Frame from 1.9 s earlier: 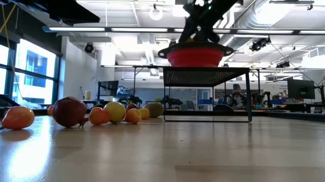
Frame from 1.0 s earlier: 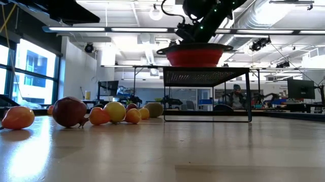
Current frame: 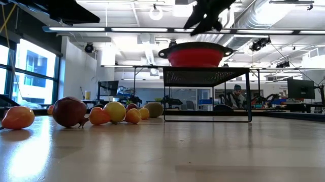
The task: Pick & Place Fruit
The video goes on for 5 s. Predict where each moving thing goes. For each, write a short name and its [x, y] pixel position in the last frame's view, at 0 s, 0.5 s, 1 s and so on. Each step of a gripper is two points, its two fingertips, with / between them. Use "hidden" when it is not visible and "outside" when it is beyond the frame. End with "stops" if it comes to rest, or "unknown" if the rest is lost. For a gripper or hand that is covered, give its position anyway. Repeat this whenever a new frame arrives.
robot's left gripper: [96, 3]/[96, 3] [96, 4]/[96, 3] [96, 4]/[96, 3] [96, 7]/[95, 6] [94, 11]/[94, 11] [95, 12]/[95, 12] [95, 13]/[95, 13] [95, 14]/[95, 13] [94, 16]/[96, 14] [95, 16]/[101, 12] [106, 32]/[112, 28]
robot's right gripper: [183, 31]/[190, 36] outside outside outside outside outside [238, 16]/[238, 16] [237, 13]/[237, 13] [237, 12]/[237, 12] [237, 14]/[237, 14] [237, 15]/[237, 15]

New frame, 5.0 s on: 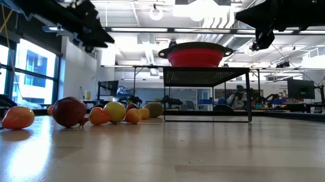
robot's left gripper: [106, 32]/[112, 28] [110, 53]/[119, 50] [121, 60]/[130, 56] [121, 79]/[130, 75] [126, 79]/[135, 75] [125, 92]/[135, 90] [126, 92]/[136, 90] [125, 92]/[135, 91] [125, 94]/[135, 93] [126, 96]/[136, 95] [128, 101]/[138, 100]

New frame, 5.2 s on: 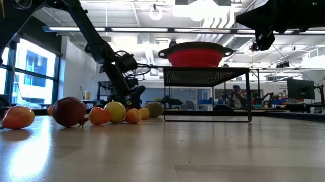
small dark red pomegranate: [132, 110] [132, 110] [132, 110] [133, 96] [136, 68] [148, 39] [163, 15] [175, 21] [188, 32] hidden hidden
robot's left gripper: [129, 101]/[139, 99] [128, 101]/[137, 100] [129, 100]/[136, 100] [130, 93]/[137, 92] [136, 60]/[141, 57] [150, 27]/[153, 21] [164, 4]/outside [178, 10]/[181, 3] [190, 24]/[193, 18] [190, 41]/[194, 36] [189, 44]/[193, 39]

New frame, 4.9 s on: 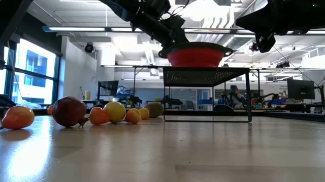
robot's left gripper: [189, 43]/[193, 38] [188, 45]/[194, 38] [187, 25]/[191, 20] [165, 4]/[165, 2] outside [112, 24]/[112, 23] [72, 44]/[72, 43] [64, 57]/[64, 57] [62, 64]/[65, 64] [59, 67]/[66, 66] [60, 67]/[67, 66]

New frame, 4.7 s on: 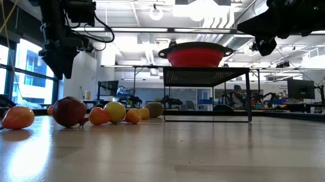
robot's left gripper: [59, 67]/[67, 66] [60, 67]/[68, 65] [61, 75]/[69, 74] [64, 81]/[73, 81] [65, 88]/[73, 92] [65, 92]/[72, 95] [67, 94]/[74, 95] [64, 99]/[70, 100] [66, 99]/[72, 100] [65, 100]/[70, 102] [66, 103]/[70, 104]

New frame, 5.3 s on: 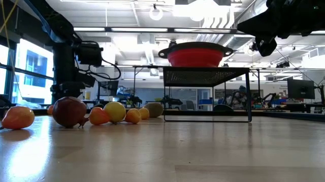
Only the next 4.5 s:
small red-orange pear: hidden hidden hidden hidden hidden [87, 99] [111, 75] [126, 55] [146, 29] [155, 19]
robot's left gripper: [65, 103]/[69, 104] [65, 103]/[69, 104] [65, 103]/[69, 104] [66, 103]/[68, 104] [66, 103]/[68, 104] [81, 91]/[83, 90] [108, 69]/[110, 66] [124, 49]/[125, 45] [146, 22]/[146, 17] [156, 7]/[156, 2]

